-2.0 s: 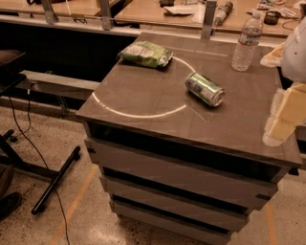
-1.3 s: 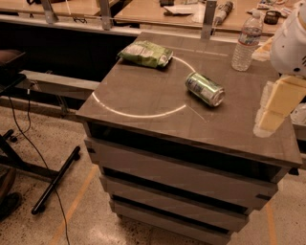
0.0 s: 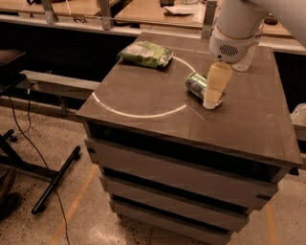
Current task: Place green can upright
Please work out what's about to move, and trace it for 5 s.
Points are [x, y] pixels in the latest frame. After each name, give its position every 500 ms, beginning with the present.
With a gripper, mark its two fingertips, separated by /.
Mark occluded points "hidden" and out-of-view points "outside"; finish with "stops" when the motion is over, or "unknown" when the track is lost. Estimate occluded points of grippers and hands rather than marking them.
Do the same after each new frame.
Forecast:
green soda can: [205, 89] [205, 89] [205, 89] [205, 89] [205, 89] [205, 89] [205, 89] [206, 87] [207, 81] [207, 74] [207, 72]
robot gripper: [209, 106]/[217, 51] [201, 105]/[213, 57] [195, 104]/[214, 62] [188, 102]/[215, 65] [182, 101]/[217, 69] [184, 100]/[213, 72] [185, 98]/[208, 76] [187, 92]/[203, 76] [187, 83]/[202, 67] [187, 74]/[202, 59] [186, 71]/[201, 56]

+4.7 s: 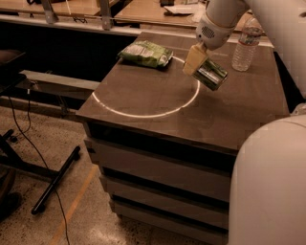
green soda can: [207, 72] [207, 72] [208, 69] [213, 63] [219, 55] [221, 50] [222, 46] [221, 46] [216, 56] [212, 64] [204, 71]
robot gripper: [186, 71]/[201, 56] [186, 71]/[201, 56] [190, 65]/[204, 52] [197, 55]/[209, 44] [206, 45]/[217, 35] [207, 40]/[217, 31] [208, 36]/[218, 27] [207, 37]/[217, 28] [203, 47]/[212, 37] [198, 55]/[208, 44] [193, 62]/[202, 50]

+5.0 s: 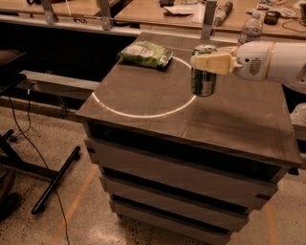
green soda can: [204, 71] [195, 74] [193, 75] [192, 78] [191, 83] [189, 88] [185, 91] [184, 96] [185, 98] stops
robot gripper: [193, 62]/[202, 50] [186, 66]/[196, 54] [184, 67]/[195, 55] [183, 72]/[194, 59] [181, 78]/[192, 64] [179, 84]/[190, 69] [176, 89]/[188, 73] [176, 98]/[188, 75] [180, 109]/[192, 69] [186, 113]/[199, 63] [197, 104]/[211, 57]

